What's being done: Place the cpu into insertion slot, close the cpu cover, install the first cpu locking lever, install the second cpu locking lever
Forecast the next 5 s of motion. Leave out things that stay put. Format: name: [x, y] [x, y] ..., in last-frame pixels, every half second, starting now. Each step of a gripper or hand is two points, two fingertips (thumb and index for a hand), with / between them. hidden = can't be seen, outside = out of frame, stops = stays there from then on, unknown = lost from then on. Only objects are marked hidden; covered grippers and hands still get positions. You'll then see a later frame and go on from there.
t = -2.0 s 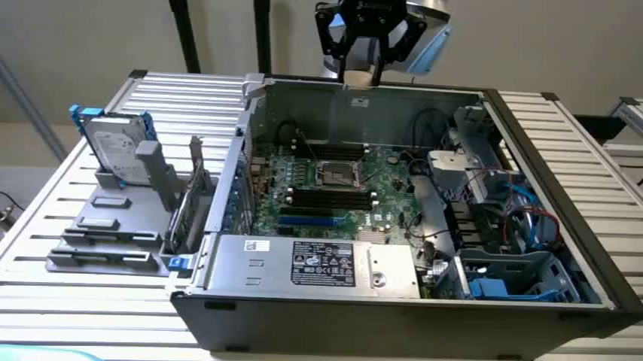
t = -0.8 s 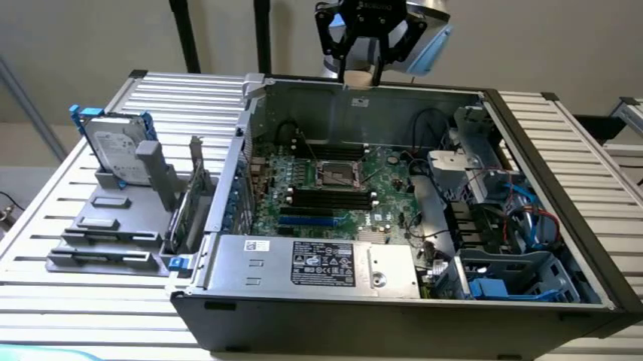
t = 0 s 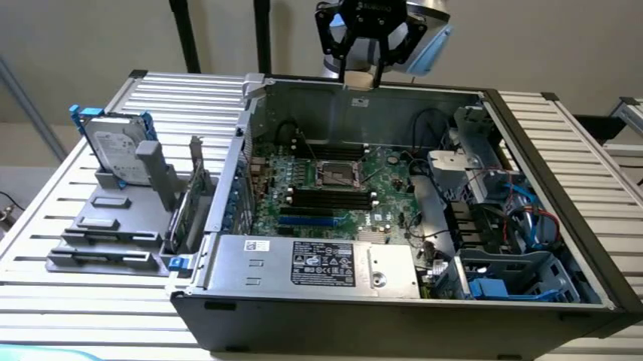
square silver CPU: [359, 80] [359, 82] [359, 84] [360, 85] [360, 87] [360, 88] [360, 91] [360, 93] [360, 95] stops
gripper: [371, 88]/[341, 84] [372, 90]/[342, 85] [372, 92]/[343, 85] [373, 94]/[344, 86] [373, 96]/[346, 87] [373, 98]/[347, 88] [373, 101]/[348, 90] [373, 103]/[350, 91] [372, 106]/[351, 93] [372, 109]/[352, 95] [370, 111]/[353, 96]

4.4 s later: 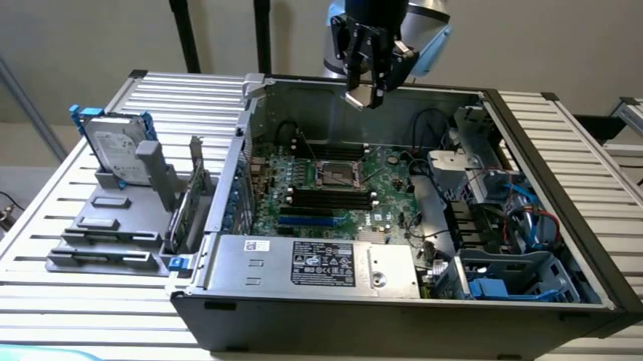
square silver CPU: [360, 97] [359, 99] [359, 101] [358, 103] [358, 105] [358, 108] [358, 112] [357, 116] [354, 120] [352, 124] [349, 129]
gripper: [372, 108]/[352, 94] [371, 111]/[353, 96] [369, 112]/[352, 97] [366, 115]/[352, 99] [364, 118]/[353, 101] [363, 121]/[354, 104] [362, 125]/[355, 108] [360, 128]/[356, 111] [358, 133]/[357, 115] [356, 136]/[356, 119] [350, 141]/[350, 124]

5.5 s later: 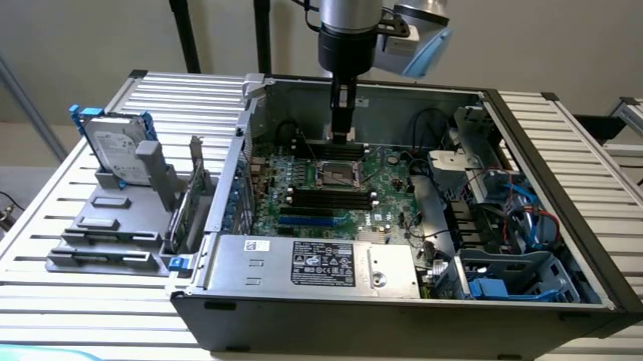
square silver CPU: [340, 133] [338, 136] [339, 139] [343, 143] [343, 148] [343, 151] [343, 154] [343, 159] [342, 162] [342, 165] [342, 168]
human hand: outside outside outside [5, 80]/[18, 85] [56, 66]/[65, 78] [88, 39]/[95, 53] [106, 5]/[115, 16] outside outside outside outside
gripper: [339, 145]/[340, 128] [337, 148]/[338, 131] [338, 151]/[339, 134] [341, 155]/[342, 138] [342, 159]/[342, 142] [342, 163]/[342, 146] [342, 167]/[342, 150] [341, 170]/[341, 153] [341, 174]/[341, 157] [341, 178]/[340, 161] [340, 181]/[340, 164]

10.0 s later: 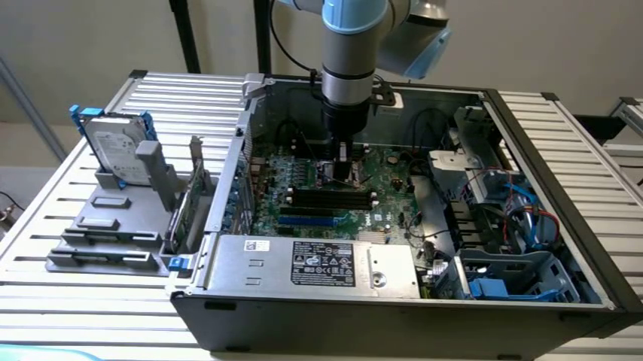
gripper: [337, 187]/[337, 170] [337, 187]/[337, 171] [337, 187]/[337, 170] [337, 187]/[337, 170] [337, 188]/[337, 168] [338, 184]/[337, 165] [338, 179]/[337, 159] [333, 173]/[332, 161] [323, 168]/[323, 163] [319, 165]/[319, 165] [319, 165]/[319, 165]

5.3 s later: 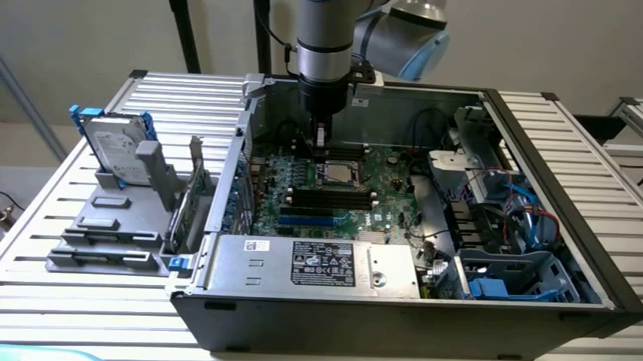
gripper: [319, 165]/[319, 165] [319, 165]/[319, 165] [319, 165]/[319, 165] [327, 163]/[327, 163] [339, 158]/[339, 158] [351, 153]/[351, 153] [364, 148]/[364, 148] [376, 148]/[376, 148] [389, 149]/[389, 148] [396, 151]/[395, 151] [395, 155]/[395, 155]

